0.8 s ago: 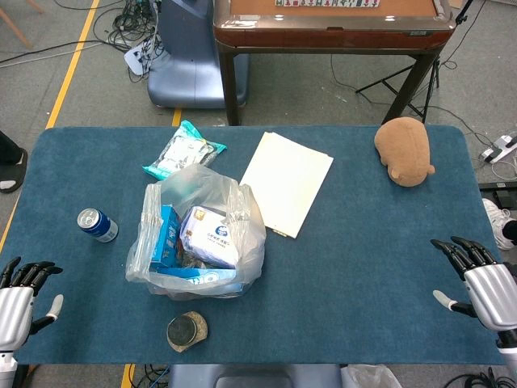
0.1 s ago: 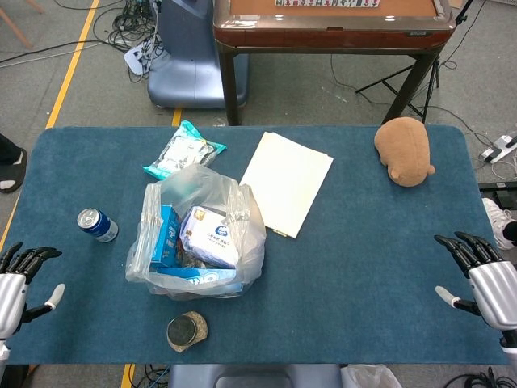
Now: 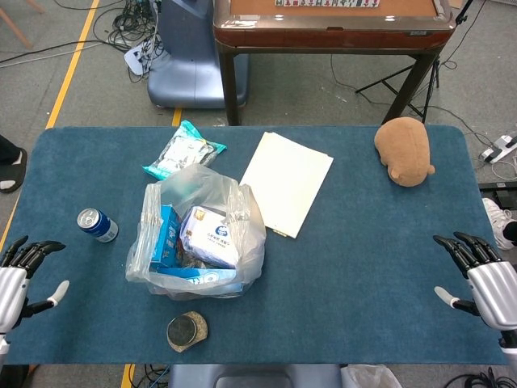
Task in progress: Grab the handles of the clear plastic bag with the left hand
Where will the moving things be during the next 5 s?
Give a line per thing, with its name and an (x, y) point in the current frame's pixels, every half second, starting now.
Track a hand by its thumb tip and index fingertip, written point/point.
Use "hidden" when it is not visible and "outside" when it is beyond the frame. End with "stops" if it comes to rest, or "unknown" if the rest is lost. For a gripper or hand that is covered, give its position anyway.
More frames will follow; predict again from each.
clear plastic bag with groceries: (196, 234) (196, 234) (196, 234) (197, 234) (202, 237) (206, 240) (204, 240) (209, 243) (212, 245) (215, 246) (218, 245)
left robot hand: (67, 282)/(65, 246) (101, 272)/(110, 231) (119, 275)/(130, 231) (140, 282)/(160, 238) (163, 285)/(191, 245) (191, 289)/(221, 252) (216, 278)/(240, 249) (233, 278)/(263, 255) (235, 248)/(277, 246) (233, 229)/(280, 243) (251, 246)/(287, 245)

